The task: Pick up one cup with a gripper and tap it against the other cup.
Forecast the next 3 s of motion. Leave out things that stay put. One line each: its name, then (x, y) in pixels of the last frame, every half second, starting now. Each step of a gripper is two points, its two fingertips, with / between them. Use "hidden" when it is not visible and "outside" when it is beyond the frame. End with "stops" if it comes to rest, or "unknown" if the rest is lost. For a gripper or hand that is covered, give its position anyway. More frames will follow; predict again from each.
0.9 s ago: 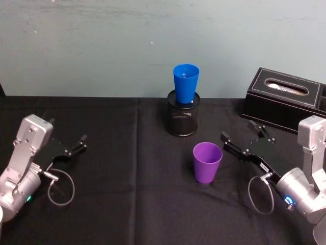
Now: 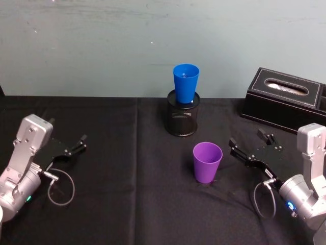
robot's right gripper: (231, 143)/(258, 134) (232, 149)/(258, 140) stops

